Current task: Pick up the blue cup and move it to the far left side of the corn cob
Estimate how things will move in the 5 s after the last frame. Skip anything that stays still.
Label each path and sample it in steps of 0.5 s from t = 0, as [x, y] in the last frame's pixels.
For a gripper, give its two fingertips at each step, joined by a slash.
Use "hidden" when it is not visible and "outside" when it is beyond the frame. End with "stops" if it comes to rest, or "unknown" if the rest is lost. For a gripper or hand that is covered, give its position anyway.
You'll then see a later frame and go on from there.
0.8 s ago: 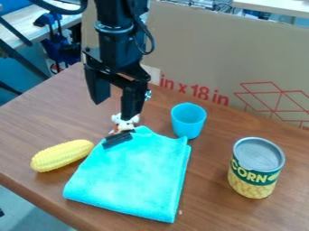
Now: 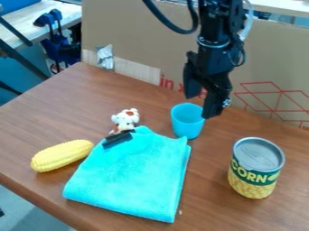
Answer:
blue plastic cup: [188, 121] [188, 121] [188, 121] [188, 121] [180, 117] [169, 113] [134, 109] [61, 108] [0, 116] [0, 114] [3, 112]
black robot gripper: [191, 96]/[209, 117] [192, 104]/[209, 124] [192, 112]/[210, 131] [191, 119]/[207, 138] [183, 119]/[195, 134] [174, 118]/[181, 126] [139, 117]/[143, 121] [66, 115]/[70, 120] [0, 123]/[2, 128] [0, 121]/[2, 126] [6, 119]/[9, 123]

